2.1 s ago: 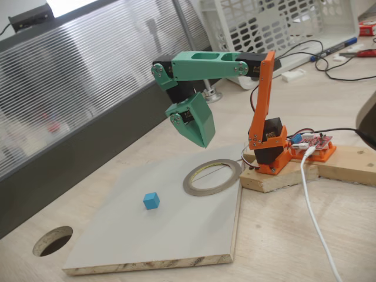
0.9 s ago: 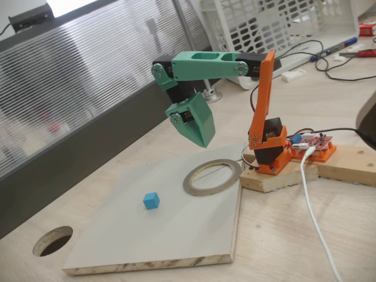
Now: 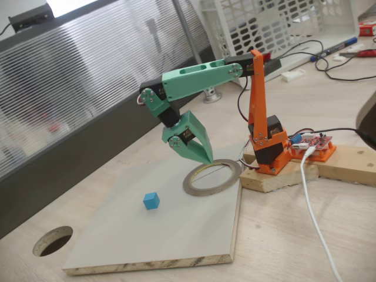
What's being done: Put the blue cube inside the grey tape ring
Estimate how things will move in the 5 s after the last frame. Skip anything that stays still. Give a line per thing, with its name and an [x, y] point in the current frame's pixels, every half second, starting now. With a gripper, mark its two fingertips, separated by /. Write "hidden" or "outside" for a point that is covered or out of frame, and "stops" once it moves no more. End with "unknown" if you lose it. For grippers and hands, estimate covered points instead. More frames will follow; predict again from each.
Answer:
gripper: [220, 167]/[220, 167] [175, 184]/[175, 183] [160, 186]/[161, 186] [164, 193]/[164, 193] [164, 195]/[164, 194] [165, 195]/[165, 195] [165, 195]/[165, 195] [165, 189]/[176, 162] [159, 184]/[174, 148] [170, 199]/[181, 160] [170, 199]/[181, 160]

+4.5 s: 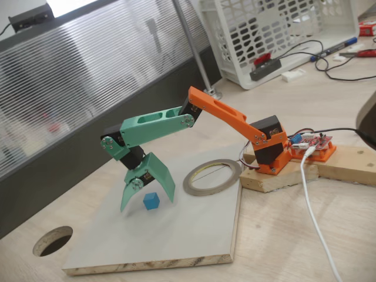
blue cube: [152, 201] [152, 201] [152, 201] [151, 201] [150, 200] [145, 193] [135, 160] [186, 155] [206, 168] [214, 173] [213, 173]
gripper: [170, 199]/[181, 160] [170, 199]/[181, 160] [171, 205]/[181, 171] [169, 216]/[175, 200] [161, 217]/[164, 210] [156, 211]/[158, 204] [138, 181]/[142, 176] [192, 170]/[196, 164] [219, 187]/[223, 181] [215, 188]/[219, 182] [214, 189]/[218, 183]

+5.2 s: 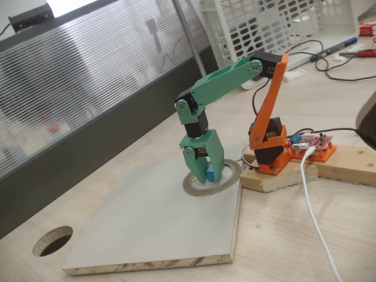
gripper: [214, 189]/[218, 183] [215, 184]/[220, 179] [215, 184]/[220, 179] [215, 184]/[220, 179] [212, 180]/[225, 164] [211, 166]/[238, 133] [209, 139]/[234, 112] [211, 141]/[233, 116] [214, 146]/[214, 145] stops

